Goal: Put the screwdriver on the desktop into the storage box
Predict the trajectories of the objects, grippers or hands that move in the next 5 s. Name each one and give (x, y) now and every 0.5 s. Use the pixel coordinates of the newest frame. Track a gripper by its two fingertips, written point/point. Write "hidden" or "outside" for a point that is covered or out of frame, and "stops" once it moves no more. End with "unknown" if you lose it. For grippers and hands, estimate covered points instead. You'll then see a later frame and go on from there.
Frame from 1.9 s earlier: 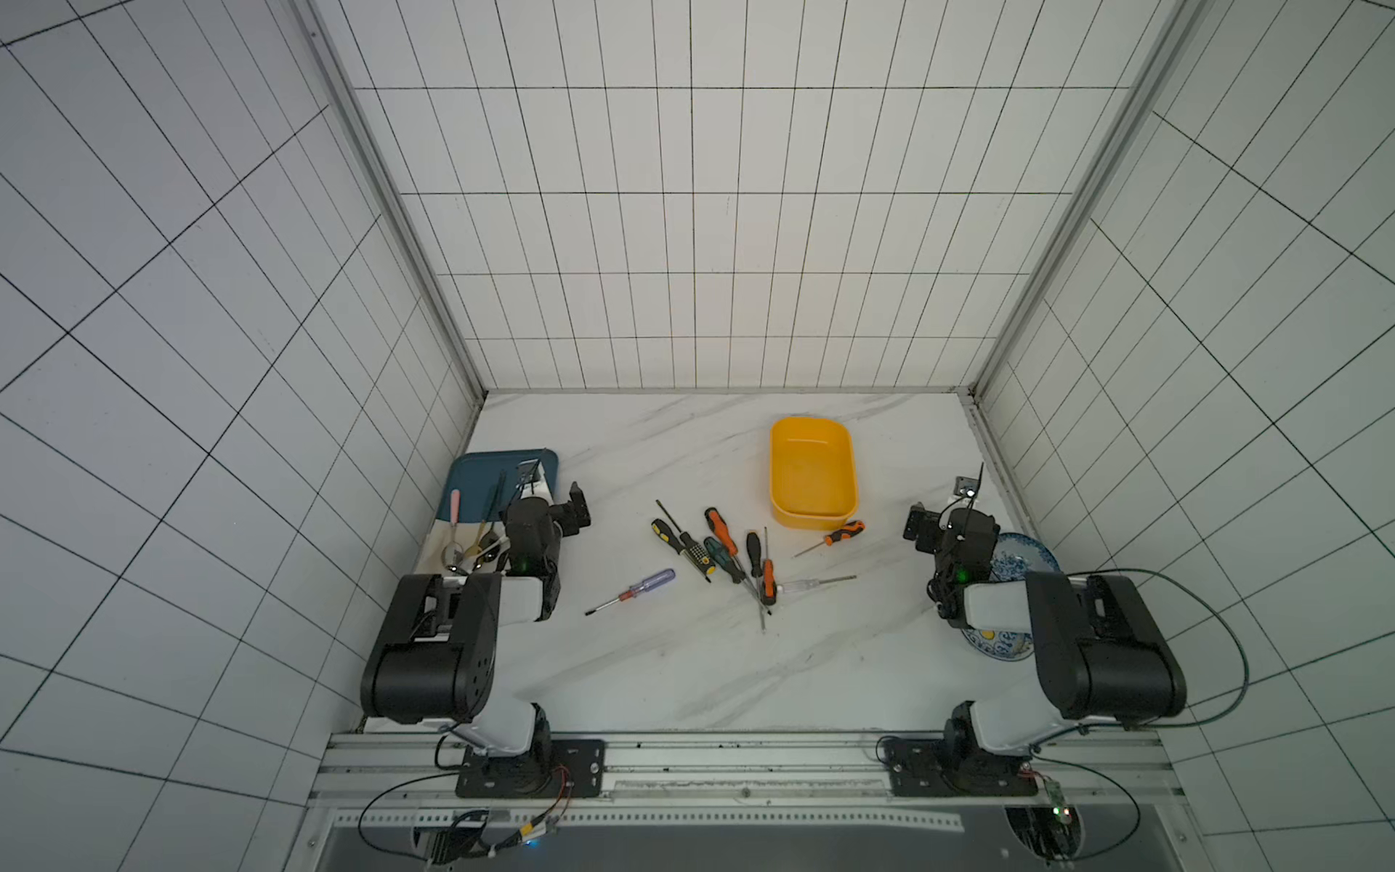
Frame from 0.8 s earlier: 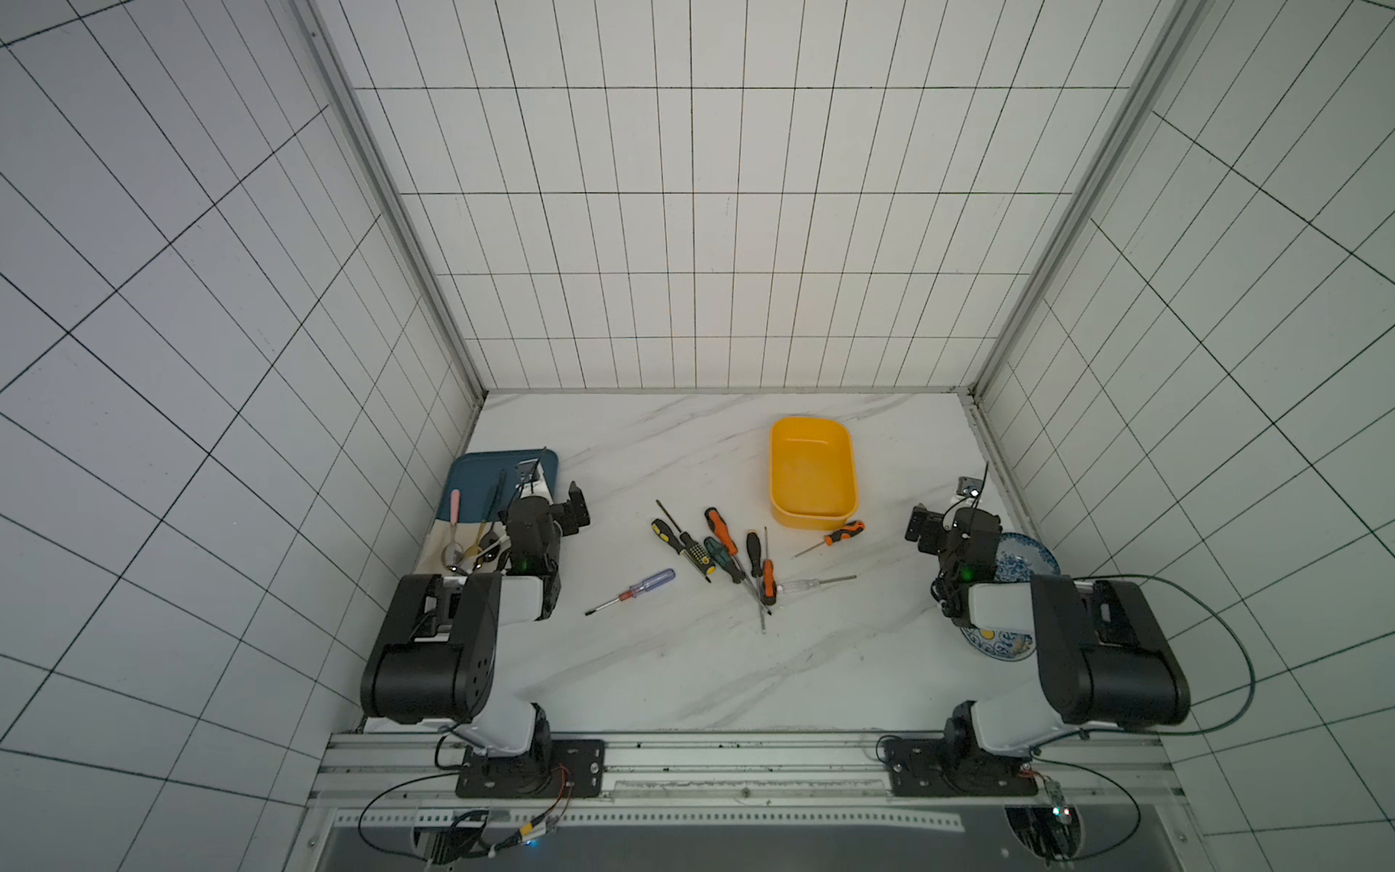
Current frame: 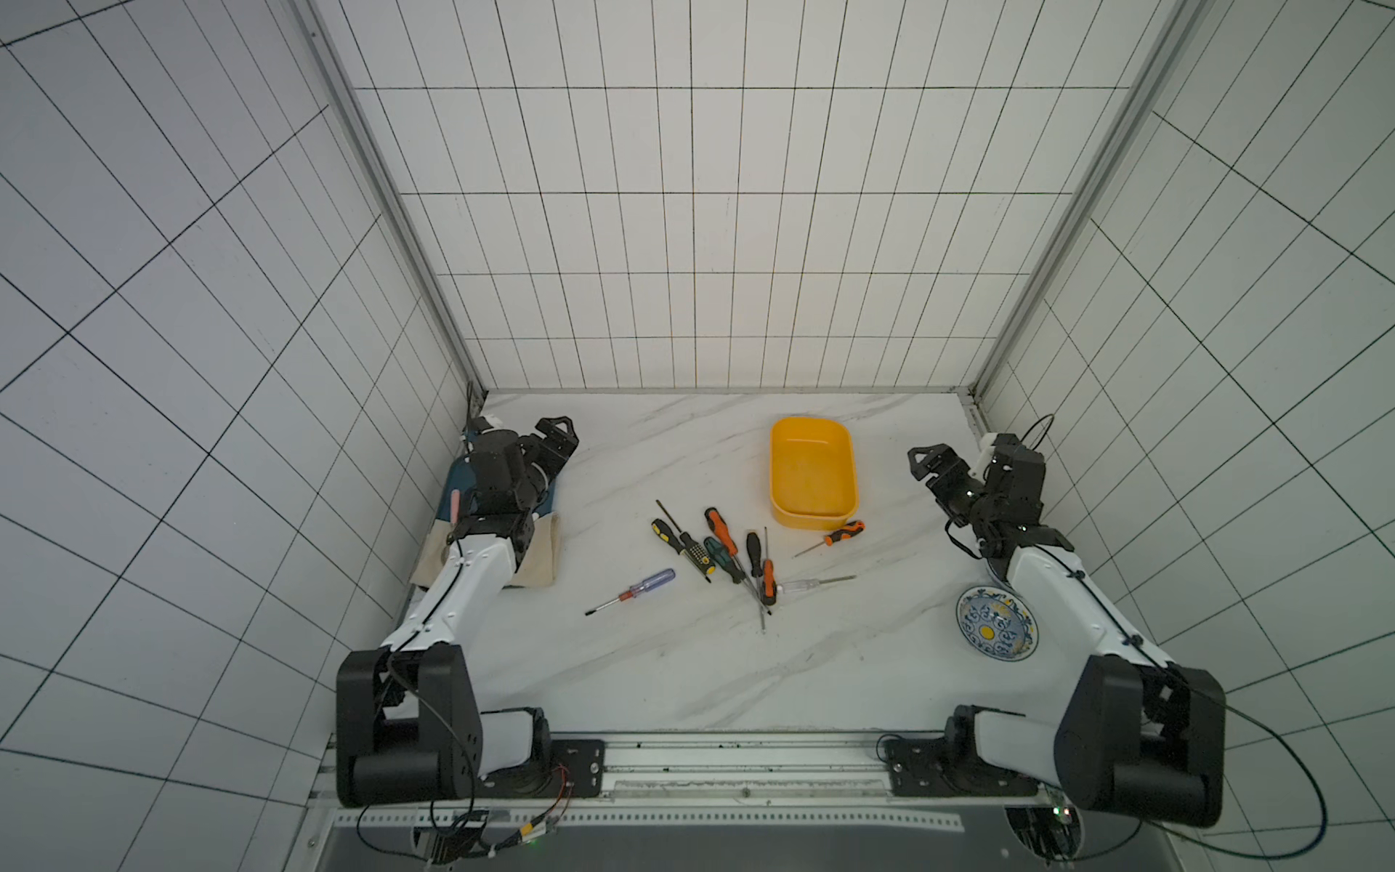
robot's left gripper: (544, 457)/(568, 421) (643, 500)/(671, 482) (647, 545)/(681, 534) (645, 556)/(679, 544) (645, 558)/(679, 546) (644, 562)/(678, 549) stops
robot's right gripper: (910, 451)/(936, 483) (844, 505)/(879, 524) (806, 552)/(843, 564) (793, 578)/(822, 588) (792, 577)/(820, 588) (800, 572)/(820, 580) (804, 590)/(828, 594) (812, 596)/(830, 598) (810, 600)/(831, 602) (815, 602)/(827, 603) (823, 599)/(833, 600)

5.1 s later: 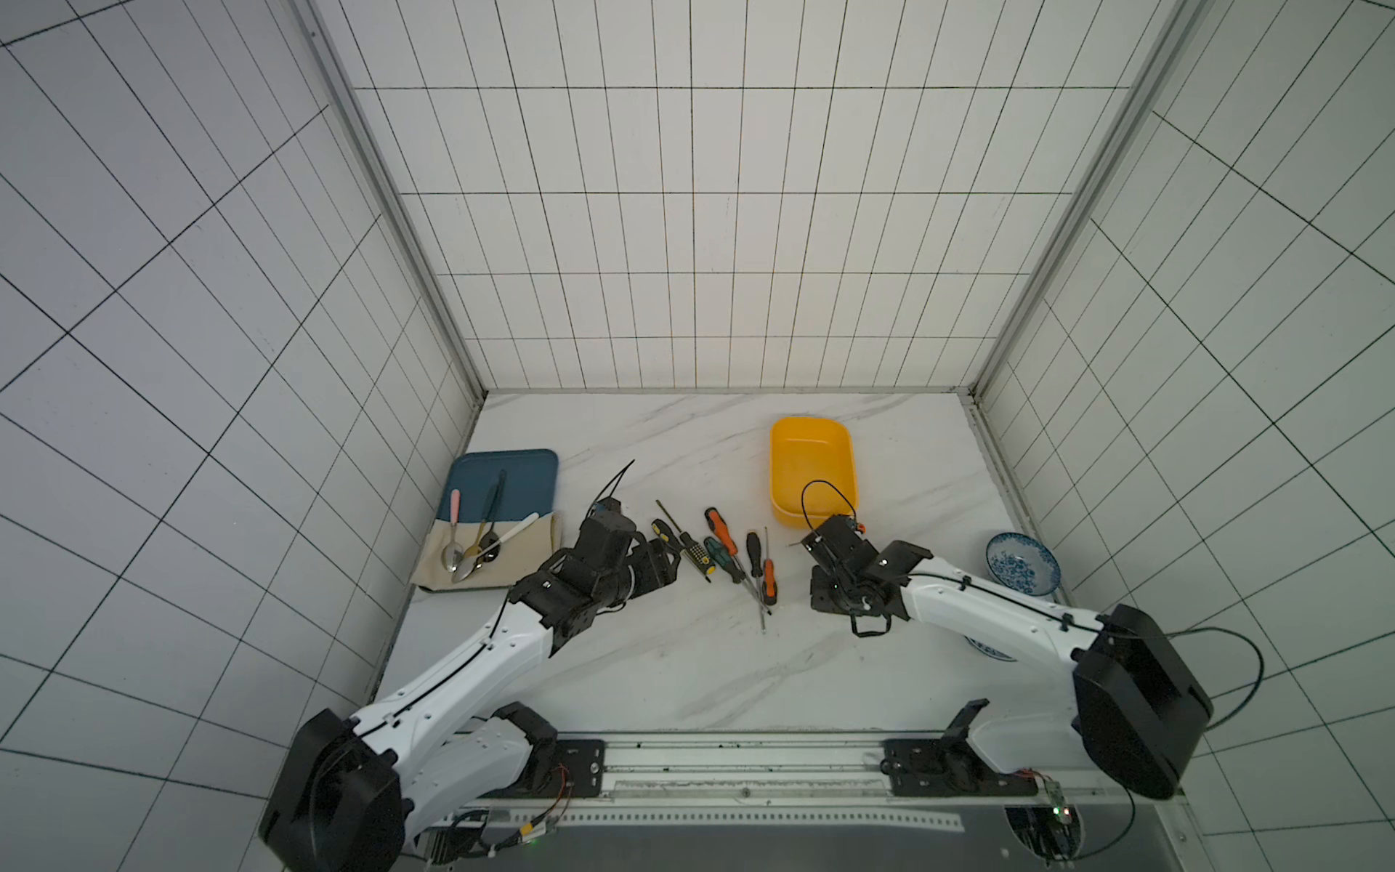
robot's right gripper: (824, 595)/(834, 596) (829, 576)/(839, 577) (820, 511)/(829, 513) (801, 486)/(809, 488) (784, 484)/(792, 486) (777, 487)/(792, 490) (782, 468)/(799, 471) (819, 490)/(842, 493) (875, 507)/(893, 517) (868, 506)/(882, 516) (856, 507)/(869, 516)

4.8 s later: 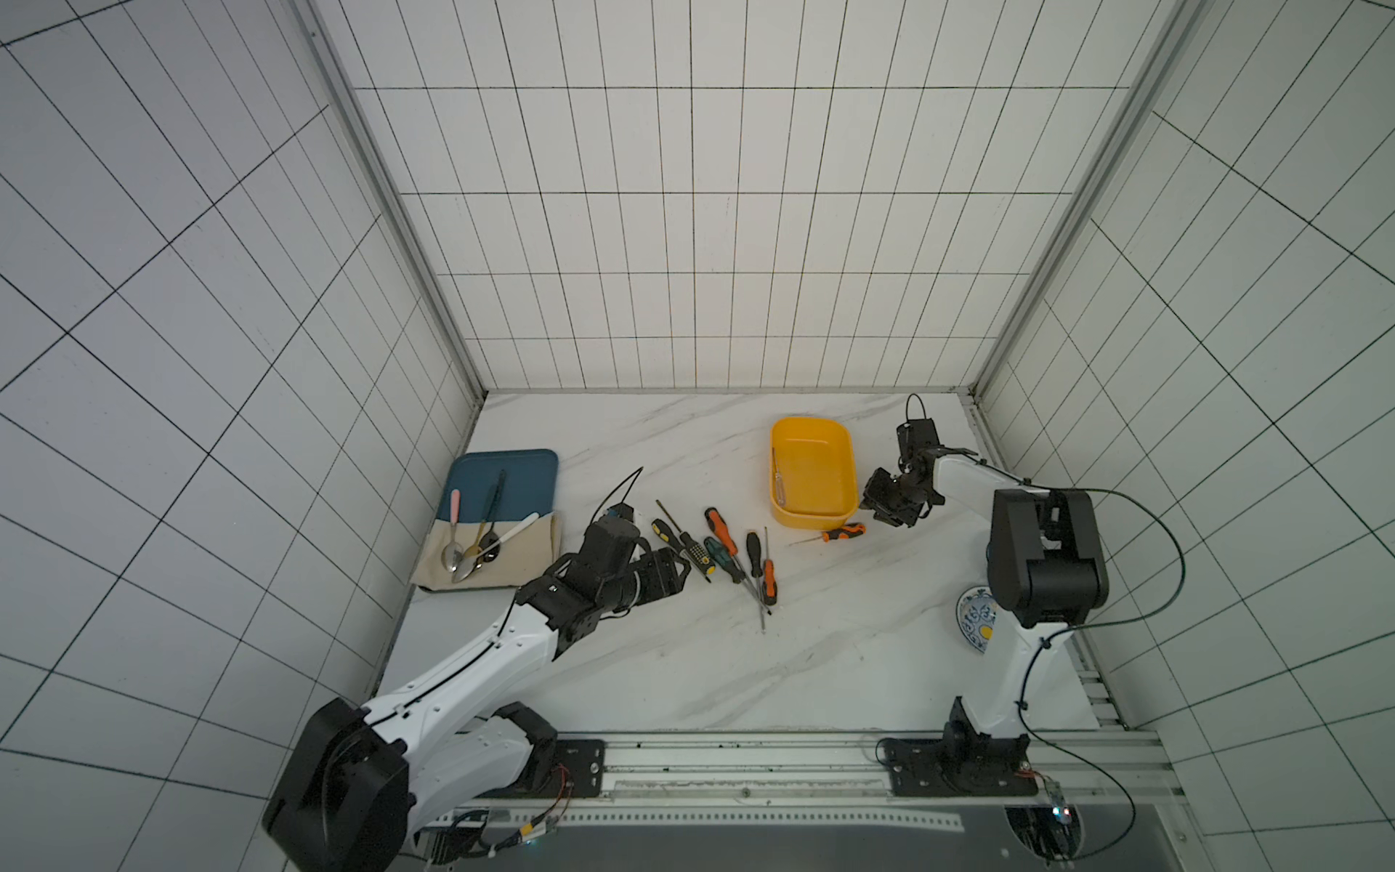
small orange and black screwdriver: (833, 534) (830, 534) (820, 544) (810, 553) (806, 558) (802, 563) (801, 558) (804, 546) (806, 534) (808, 501) (811, 469)
robot's right gripper: (861, 506)/(875, 515) (849, 518)/(862, 527) (835, 538)/(850, 546) (825, 547)/(847, 553) (804, 566)/(826, 566) (800, 580)/(817, 577) (797, 587)/(811, 584) (794, 578)/(809, 575) (798, 548)/(813, 548) (803, 492)/(817, 494) (801, 475)/(814, 478)

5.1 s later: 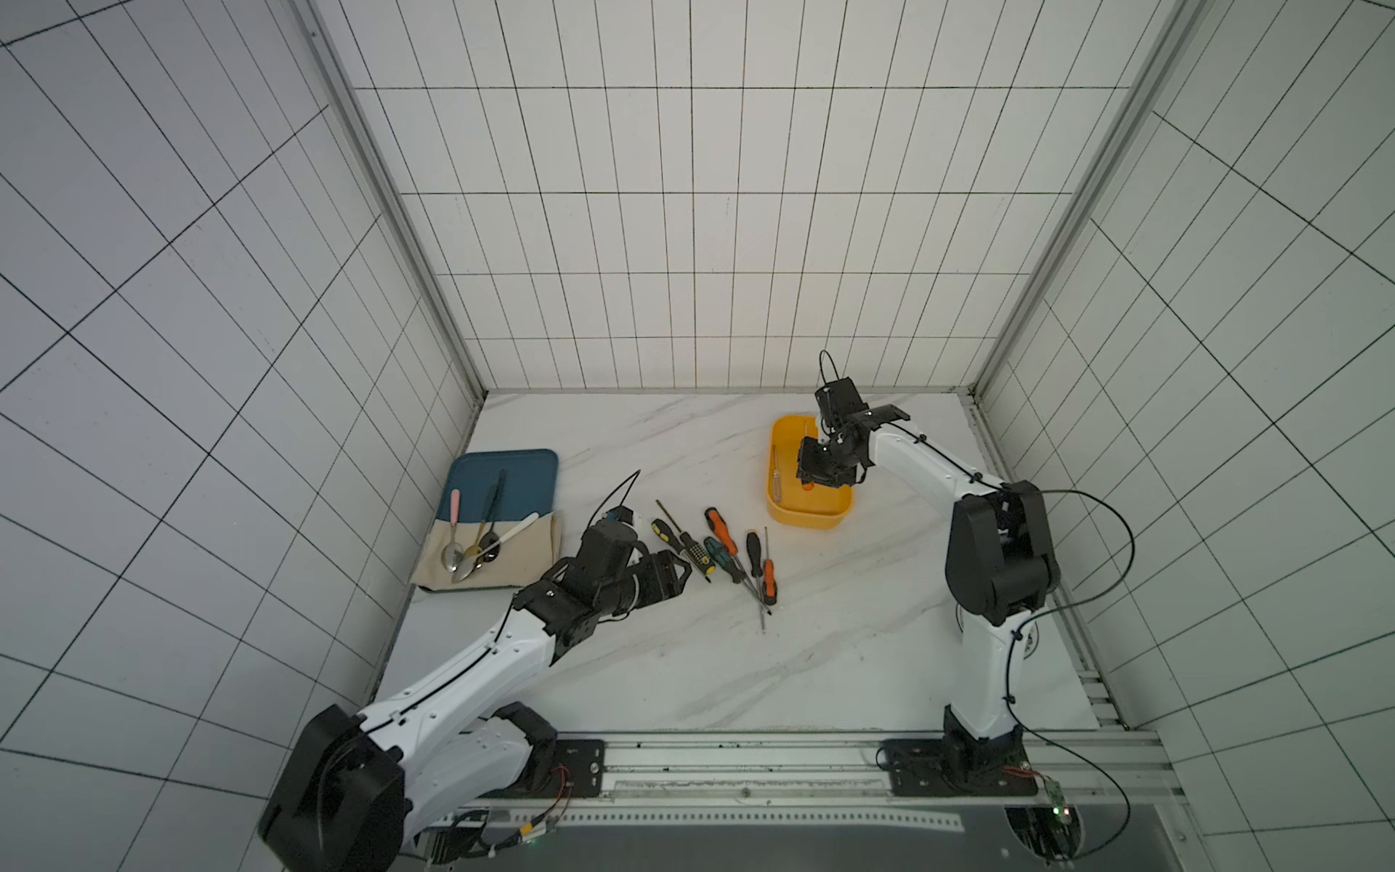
small orange and black screwdriver: (811, 462) (800, 469) (793, 474) stops
robot's right gripper: (799, 474)/(812, 478) (787, 481)/(800, 485) (783, 484)/(796, 488) (779, 484)/(795, 489) (799, 485)/(816, 489) (821, 503)/(839, 507) (834, 501)/(852, 505) (819, 515)/(838, 516) (783, 558)/(804, 557) (766, 586)/(789, 583) (765, 590)/(785, 588)

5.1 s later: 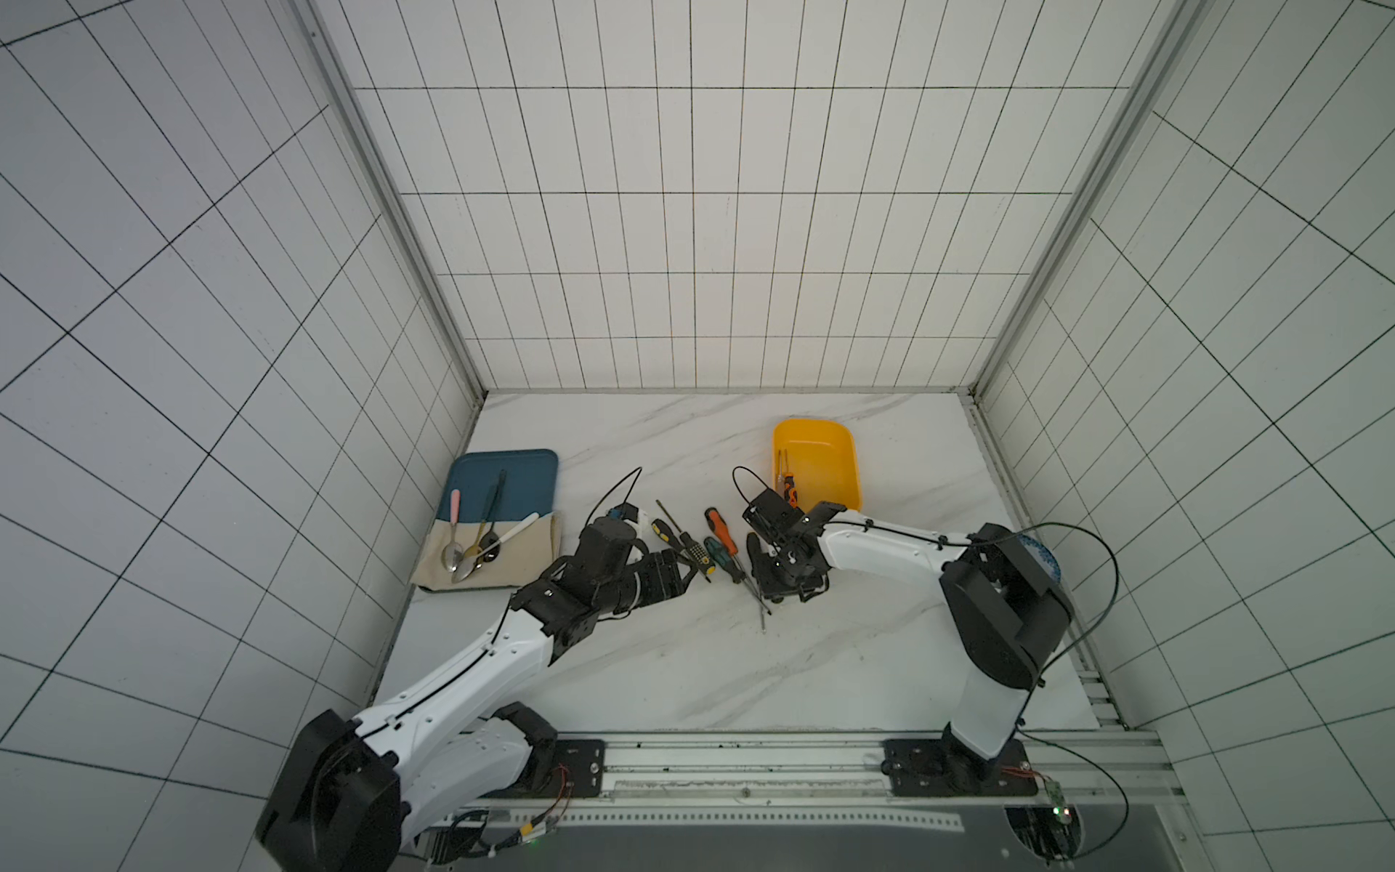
orange screwdriver with black cap: (769, 571) (772, 571) (772, 571) (774, 558) (791, 530) (820, 469) (820, 460) (811, 471) stops
robot's right gripper: (765, 590)/(785, 588) (765, 590)/(783, 588) (767, 588)/(781, 587) (769, 575)/(783, 574) (782, 545)/(796, 544) (811, 484)/(825, 486) (810, 475)/(824, 478) (803, 489)/(816, 491) stops

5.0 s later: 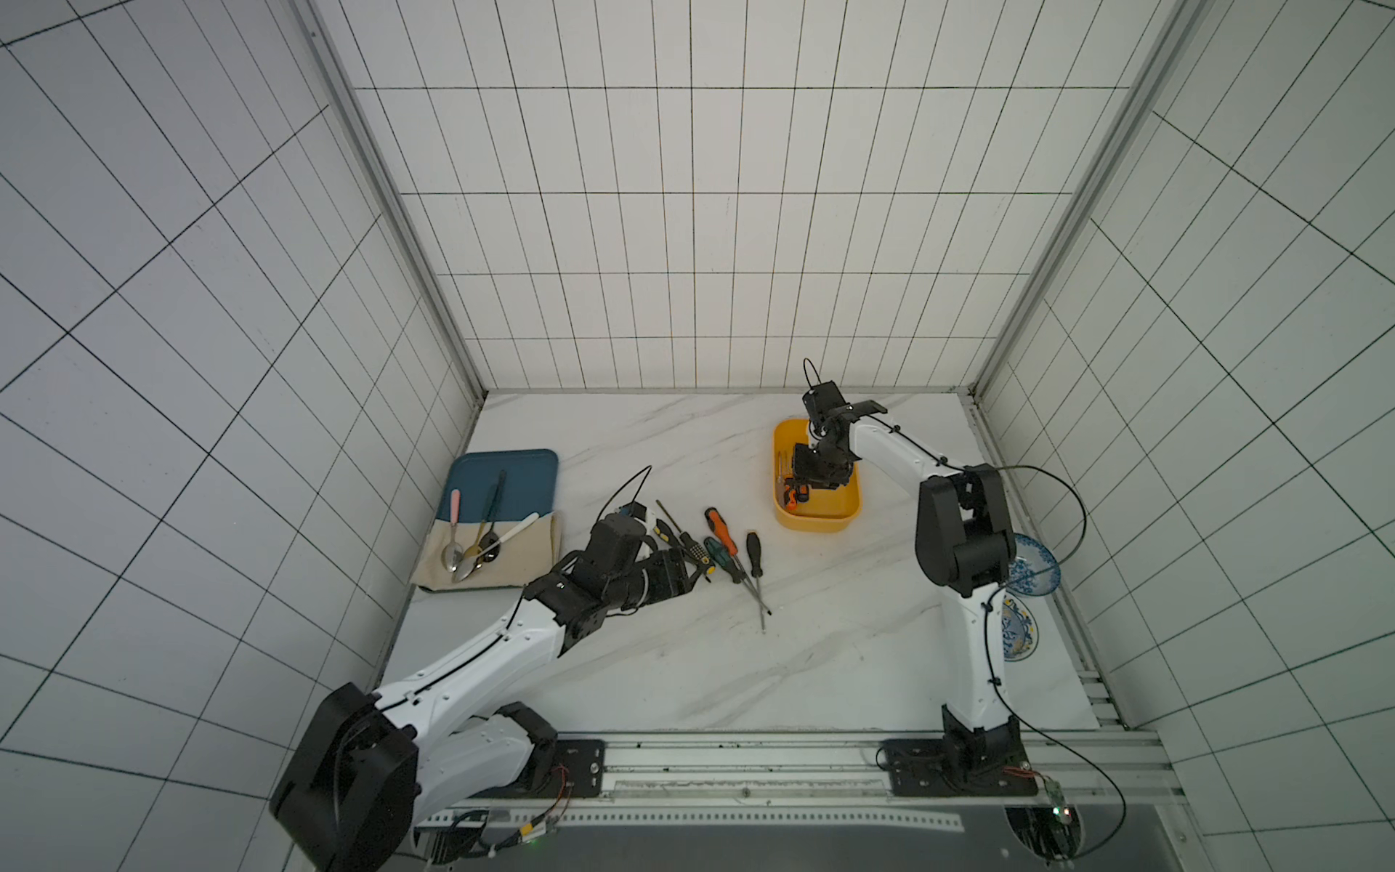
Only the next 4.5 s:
robot's left gripper: (670, 578)/(702, 567) (672, 581)/(704, 570) (704, 574)/(735, 568) (738, 562)/(764, 559) (747, 564)/(771, 561) (754, 568)/(774, 568) (761, 569)/(770, 569) stops
robot's right gripper: (796, 481)/(812, 484) (808, 469)/(826, 472) (826, 519)/(845, 522) (836, 532)/(855, 536) stops

